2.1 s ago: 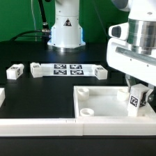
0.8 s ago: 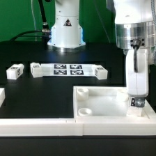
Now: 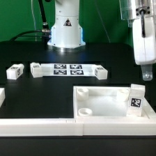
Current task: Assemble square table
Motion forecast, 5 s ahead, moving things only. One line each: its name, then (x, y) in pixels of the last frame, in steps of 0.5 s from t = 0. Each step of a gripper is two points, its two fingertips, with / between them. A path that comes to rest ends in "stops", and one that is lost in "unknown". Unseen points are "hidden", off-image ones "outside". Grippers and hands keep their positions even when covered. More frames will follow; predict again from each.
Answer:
gripper: (148, 69)/(149, 78) (147, 58)/(150, 65) (142, 60)/(153, 66) (117, 61)/(136, 64) (113, 63)/(136, 64) (105, 68)/(127, 67) (104, 69)/(124, 67) (97, 70)/(116, 67) (97, 71)/(116, 70) (93, 75)/(112, 74) (94, 73)/(112, 72)

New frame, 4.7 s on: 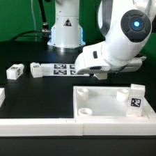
white table leg: (100, 72) (101, 72) (102, 72) (102, 70) (100, 61) (97, 54) (88, 48) (82, 54) (76, 56) (70, 68) (94, 81)
gripper: (93, 75)/(112, 73) (94, 73)/(112, 72) (98, 73)/(106, 73) (98, 72)/(106, 72) (95, 55)/(104, 54) (93, 56)/(102, 56) (81, 47)/(92, 46) (77, 55)/(89, 54) (70, 55)/(83, 54) (63, 65)/(77, 66) (88, 77)/(101, 78)

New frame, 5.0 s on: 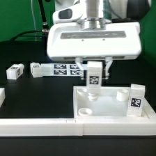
white table leg: (94, 81) (82, 81) (83, 86) (85, 93) (87, 95) (88, 97) (88, 98) (88, 98) (87, 99) stops
gripper: (88, 77)/(101, 78) (75, 79)/(89, 79) (75, 80)/(89, 79) (78, 92)/(91, 91) (81, 95)/(94, 94) (77, 96)/(99, 95) (73, 97)/(102, 95) (75, 92)/(104, 89) (83, 95)/(112, 90) (75, 94)/(103, 89) (81, 92)/(95, 91)

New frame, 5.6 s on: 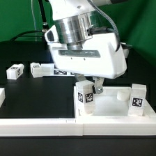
white table leg: (86, 98) (87, 99) (87, 100) (87, 100) (86, 99) (85, 99) (87, 100) stops
gripper: (88, 90)/(97, 93) (92, 91)/(99, 95) (72, 96)/(98, 95) (70, 98)/(98, 92) (78, 96)/(91, 94) (83, 94)/(94, 96) (91, 95)/(94, 99) (79, 94)/(98, 99) (75, 95)/(101, 96) (81, 94)/(98, 93) (83, 93)/(95, 95)

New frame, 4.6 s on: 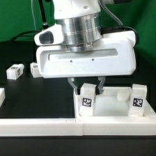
gripper: (82, 94)/(96, 94) (85, 92)/(95, 95) (90, 91)/(94, 98) (80, 94)/(101, 99) (76, 97)/(105, 95) (77, 97)/(101, 93) (80, 95)/(94, 95) (81, 92)/(88, 96) (81, 92)/(83, 97) (84, 90)/(80, 97) (87, 88)/(79, 98)

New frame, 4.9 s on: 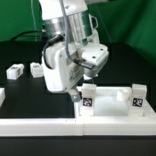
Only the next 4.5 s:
gripper: (85, 90)/(79, 97) (100, 72)/(95, 86) (106, 69)/(102, 82) (112, 68)/(109, 81) (116, 74)/(115, 88) (105, 79)/(103, 88) (103, 78)/(104, 88) (96, 81)/(99, 90) (95, 86)/(96, 93) (96, 87)/(98, 95)

